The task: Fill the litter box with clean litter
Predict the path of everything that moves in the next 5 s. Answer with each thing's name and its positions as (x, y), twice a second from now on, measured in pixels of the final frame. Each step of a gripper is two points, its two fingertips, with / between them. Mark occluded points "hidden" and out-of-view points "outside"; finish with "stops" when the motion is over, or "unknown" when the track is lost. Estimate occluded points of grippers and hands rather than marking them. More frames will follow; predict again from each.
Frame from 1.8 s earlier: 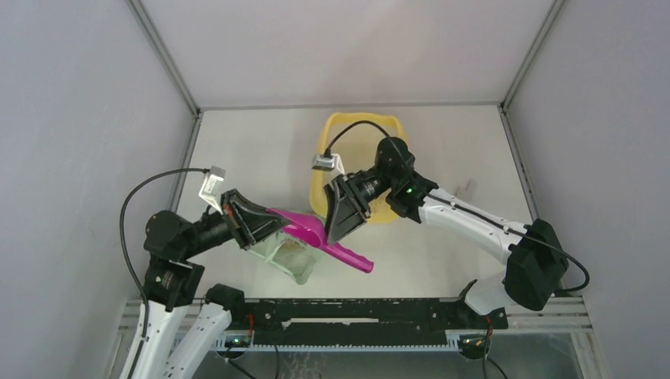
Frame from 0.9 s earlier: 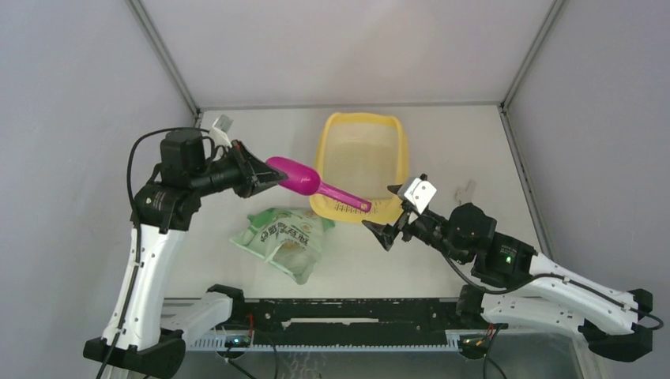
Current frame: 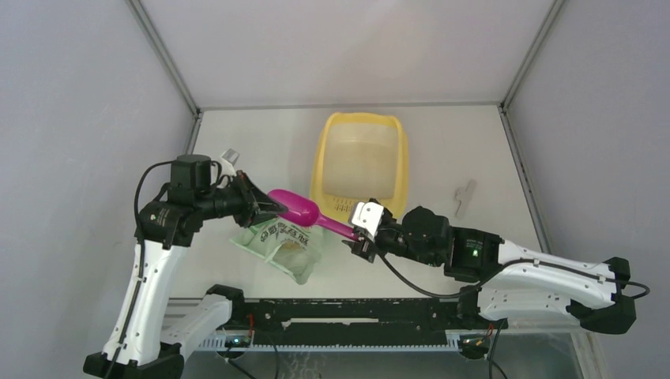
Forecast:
magenta plastic scoop: (311, 214) (312, 216) (315, 217) (317, 218) (319, 219) (327, 247) (326, 272) (315, 273) (315, 270) (297, 259) (307, 245)
robot's left gripper: (286, 210)/(286, 210) (287, 212)/(287, 212) (291, 215)/(291, 215) (293, 215)/(293, 215) (292, 214)/(295, 209) (252, 168)/(257, 162) (239, 178)/(245, 173) (231, 183)/(238, 178) (232, 182)/(239, 177) (237, 185)/(244, 180) (238, 185)/(246, 180)
robot's right gripper: (343, 241)/(351, 216) (339, 243)/(345, 225) (338, 241)/(342, 229) (337, 240)/(341, 227) (340, 235)/(343, 226) (354, 235)/(358, 226) (358, 299)/(360, 289) (331, 272)/(338, 265) (338, 281)/(345, 274) (311, 266)/(319, 261) (338, 241)/(345, 237)

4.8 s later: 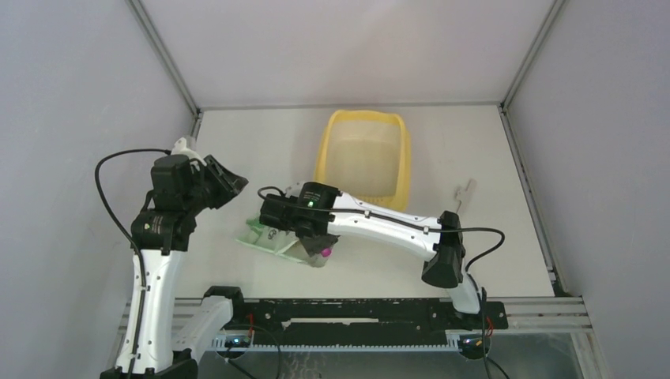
magenta plastic scoop: (300, 241) (322, 253) (335, 261) hidden hidden (304, 228) (310, 228) (327, 224) (352, 209) (375, 179) (379, 166)
green litter bag: (286, 233) (297, 244) (300, 247) (291, 240) (281, 233) (275, 228) (278, 226) stops
robot's right gripper: (322, 247)/(330, 243) (336, 259)/(343, 254) (353, 264)/(360, 260) (343, 257)/(349, 253) (322, 247)/(328, 242) (311, 237)/(316, 231) (331, 250)/(335, 244) (343, 253)/(348, 247) (372, 237)/(378, 232) (388, 192)/(394, 189) (386, 181)/(393, 179)

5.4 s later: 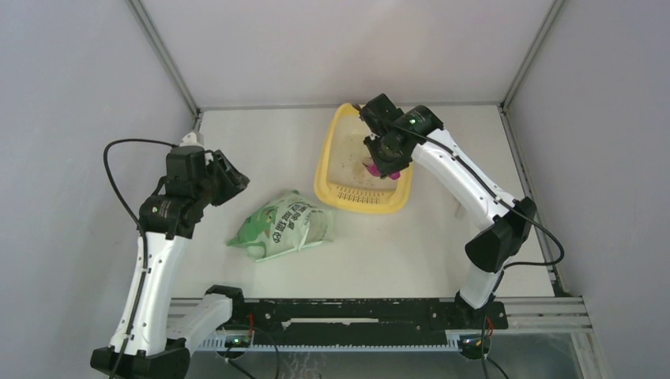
magenta plastic scoop: (379, 166) (383, 170) (383, 179) (354, 216) (352, 239) (334, 226) (320, 235) (305, 233) (304, 235) hidden (316, 232)
green litter bag: (282, 225) (282, 225) (282, 225) (282, 225) (282, 225) (282, 225) (277, 226) (272, 227) stops
robot's left gripper: (234, 187)/(247, 179) (228, 191)/(256, 174) (227, 188)/(255, 172) (233, 191)/(258, 173) (233, 188)/(257, 170) (236, 191)/(260, 173) (236, 197)/(259, 178) (236, 208)/(259, 189) (241, 216)/(264, 197) (234, 203)/(257, 182) (232, 202)/(255, 181)
robot's right gripper: (385, 175)/(392, 172) (387, 179)/(394, 176) (401, 197)/(408, 194) (376, 235)/(380, 229) (380, 255)/(384, 248) (346, 234)/(350, 228) (330, 244)/(335, 239) (316, 243)/(320, 238) (311, 245)/(316, 240) (322, 249)/(327, 244) (330, 255)/(334, 249)

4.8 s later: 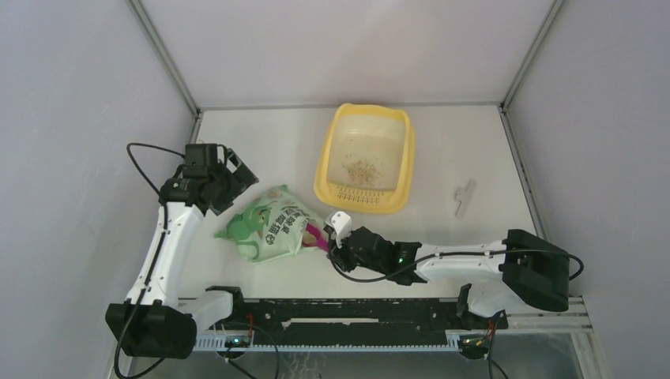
magenta plastic scoop: (309, 232) (331, 230) (357, 211) (368, 185) (373, 169) (375, 158) (373, 153) (380, 174) (367, 190) (349, 211) (338, 229)
robot's right gripper: (329, 254)/(333, 249) (350, 252)/(354, 247) (382, 224)/(388, 221) (382, 171)/(389, 169) (379, 177)/(385, 175) (381, 165)/(388, 163) (380, 162)/(387, 160) (386, 184)/(392, 182) (379, 195)/(385, 192) (368, 244)/(372, 237) (358, 241)/(362, 234)

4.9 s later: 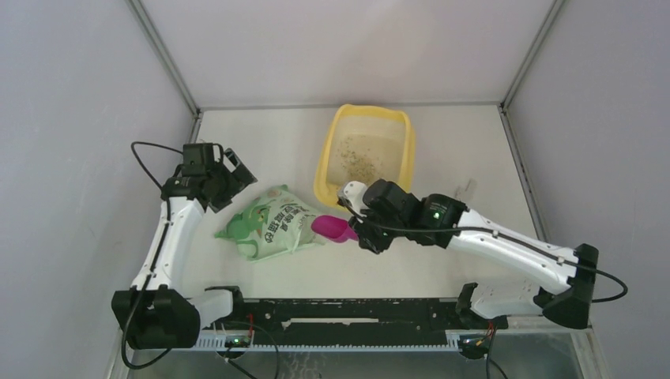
magenta plastic scoop: (340, 229) (322, 228) (311, 231) (304, 232) (304, 231) (303, 221) (317, 222) (331, 223) (368, 184) (368, 165) (387, 160)
robot's left gripper: (231, 200)/(254, 180) (227, 208)/(249, 188) (235, 210)/(248, 198) (238, 211)/(251, 200) (241, 209)/(254, 198) (234, 195)/(254, 179) (233, 193)/(254, 175) stops
robot's right gripper: (362, 244)/(366, 237) (334, 240)/(338, 234) (319, 238)/(324, 232) (317, 242)/(321, 237) (309, 236)/(313, 231) (321, 239)/(326, 234) (324, 243)/(328, 238) (352, 249)/(357, 244) (384, 213)/(390, 210) (369, 168)/(376, 166) (392, 167)/(398, 165)

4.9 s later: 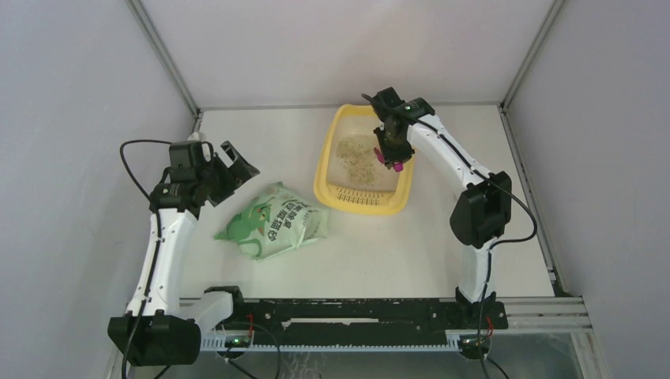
magenta plastic scoop: (387, 159) (385, 168) (379, 178) (365, 188) (352, 199) (341, 225) (328, 235) (314, 229) (300, 224) stops
green litter bag: (273, 222) (273, 222) (273, 222) (273, 222) (273, 222) (273, 222) (272, 223) (268, 225) (264, 226) (260, 222) (259, 220)
robot's right gripper: (391, 167)/(397, 165) (386, 162)/(392, 160) (388, 184)/(394, 182) (387, 194)/(393, 191) (371, 229)/(376, 224) (364, 251)/(368, 245) (334, 234)/(338, 229) (334, 240)/(338, 234) (315, 238)/(319, 233) (306, 234)/(310, 229) (311, 236)/(316, 231)

